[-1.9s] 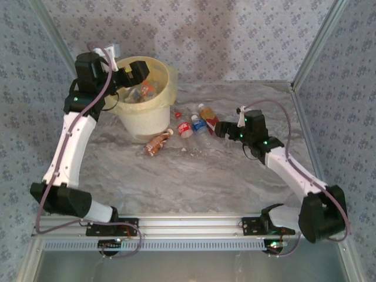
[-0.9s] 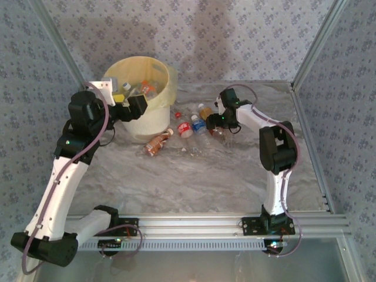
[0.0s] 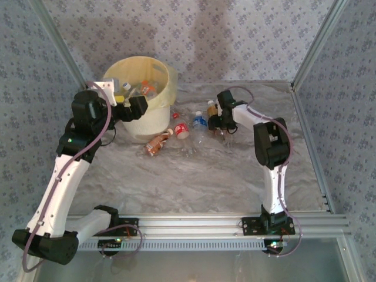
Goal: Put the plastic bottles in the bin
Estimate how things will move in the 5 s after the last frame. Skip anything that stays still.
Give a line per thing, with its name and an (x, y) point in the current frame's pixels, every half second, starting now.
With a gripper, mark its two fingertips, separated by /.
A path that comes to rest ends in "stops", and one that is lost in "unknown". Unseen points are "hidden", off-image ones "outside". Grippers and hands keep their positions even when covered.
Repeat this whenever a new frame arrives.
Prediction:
gold and red tea bottle: (214, 116) (226, 109) (211, 114) (197, 116) (187, 118) (183, 120) (183, 122) (183, 123) (183, 115) (168, 91) (137, 71)
robot's left gripper: (124, 98)/(144, 97) (136, 101)/(154, 101) (166, 104)/(183, 105) (177, 106)/(193, 104) (173, 99)/(188, 96) (175, 98)/(182, 96) (178, 98)/(183, 97) (178, 99)/(183, 97) (178, 91)/(184, 90) (163, 63)/(169, 63) (118, 41)/(126, 40)
robot's right gripper: (212, 127)/(224, 127) (222, 123)/(235, 123) (207, 128)/(219, 125) (191, 130)/(202, 126) (182, 132)/(191, 127) (178, 137)/(187, 131) (177, 138)/(188, 131) (193, 132)/(206, 122) (214, 125)/(231, 121) (219, 123)/(236, 121) (219, 122)/(237, 121)

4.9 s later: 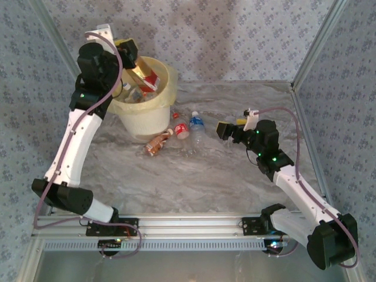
gold and red tea bottle: (140, 70) (126, 73) (137, 78) stops
brown coffee bottle: (157, 143) (157, 143) (157, 143) (157, 143) (157, 143) (157, 143) (157, 143) (157, 143) (160, 139) (163, 135) (170, 123)
robot's left gripper: (124, 42)/(132, 41) (117, 44)/(126, 45) (135, 43)/(159, 54) (136, 52)/(160, 59) (148, 90)/(170, 93) (147, 147)/(167, 153) (139, 145)/(159, 150) (146, 150)/(163, 154) (151, 148)/(163, 151) (153, 145)/(165, 148) (162, 133)/(173, 137)

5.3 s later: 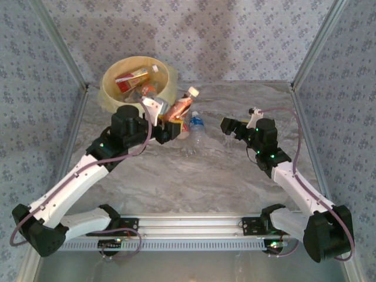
brown coffee bottle: (178, 109) (149, 71) (145, 72) (152, 75) (157, 77) stops
blue-label water bottle: (197, 128) (197, 128) (197, 128) (197, 128) (197, 128) (197, 128) (197, 128) (198, 127) (204, 127) (203, 122) (201, 116)
red-label cola bottle: (183, 135) (183, 135) (183, 135) (183, 135) (183, 135) (183, 135) (183, 135) (176, 136) stops
robot's left gripper: (171, 116)/(181, 122) (142, 83)/(155, 85) (135, 88)/(147, 89) (131, 86)/(153, 87) (139, 86)/(159, 86) (160, 102)/(181, 106) (138, 109)/(160, 107) (130, 113)/(152, 110) (137, 116)/(158, 113) (160, 113)/(177, 110) (189, 112)/(203, 109)
robot's right gripper: (224, 119)/(241, 122) (224, 119)/(241, 122) (225, 120)/(242, 123) (226, 120)/(243, 123) (226, 120)/(243, 124) (212, 123)/(230, 126) (191, 125)/(209, 127) (195, 133)/(210, 133) (200, 135)/(212, 135) (201, 124)/(212, 124) (192, 125)/(201, 122)

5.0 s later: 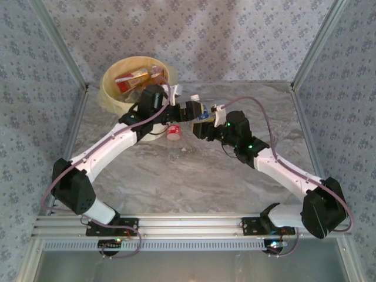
blue-label water bottle: (201, 116) (198, 118) (189, 112) (159, 91) (127, 80) (121, 91) (123, 95) stops
robot's left gripper: (188, 112)/(202, 109) (195, 113)/(206, 111) (191, 109)/(200, 106) (160, 73)/(171, 72) (103, 57)/(118, 53) (107, 79)/(125, 71) (107, 76)/(128, 67) (152, 108)/(175, 109) (163, 135)/(183, 134) (163, 142)/(182, 142) (173, 139)/(187, 139)
robot's right gripper: (193, 125)/(202, 122) (187, 129)/(195, 126) (185, 131)/(197, 124) (215, 115)/(232, 109) (224, 114)/(242, 115) (225, 114)/(243, 117) (225, 116)/(243, 119) (229, 115)/(247, 121) (230, 115)/(247, 122) (231, 117)/(249, 124) (233, 119)/(251, 126)

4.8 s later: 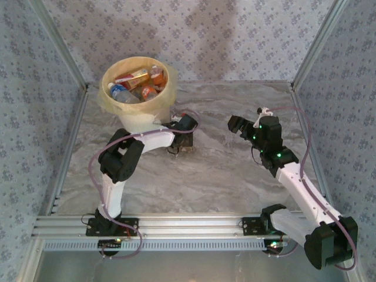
red-label cola bottle: (179, 136) (181, 136) (185, 131) (191, 117) (187, 105) (158, 86) (128, 67) (133, 66) (137, 65) (136, 74) (136, 78)
robot's left gripper: (170, 140)/(186, 140) (176, 138)/(188, 140) (179, 138)/(190, 139) (186, 121)/(197, 123) (186, 103)/(197, 110) (162, 80)/(174, 87) (117, 65)/(132, 67) (130, 68)/(142, 71) (130, 70)/(141, 67) (131, 82)/(146, 69) (119, 64)/(138, 50)

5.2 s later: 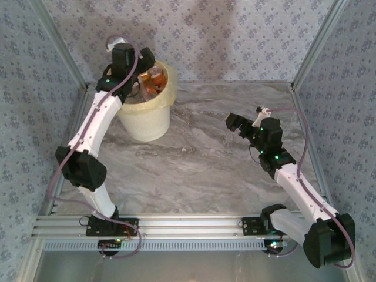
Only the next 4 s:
robot's left gripper: (127, 65)/(146, 54) (136, 67)/(156, 60) (117, 77)/(140, 75) (74, 131)/(97, 118) (86, 151)/(106, 142) (102, 141)/(122, 137) (101, 138)/(121, 134) stops
robot's right gripper: (230, 115)/(246, 121) (230, 115)/(246, 121) (232, 118)/(249, 124) (254, 120)/(275, 127) (268, 136)/(288, 145) (261, 137)/(281, 143) (255, 138)/(275, 142) (251, 130)/(270, 132) (250, 132)/(270, 133)

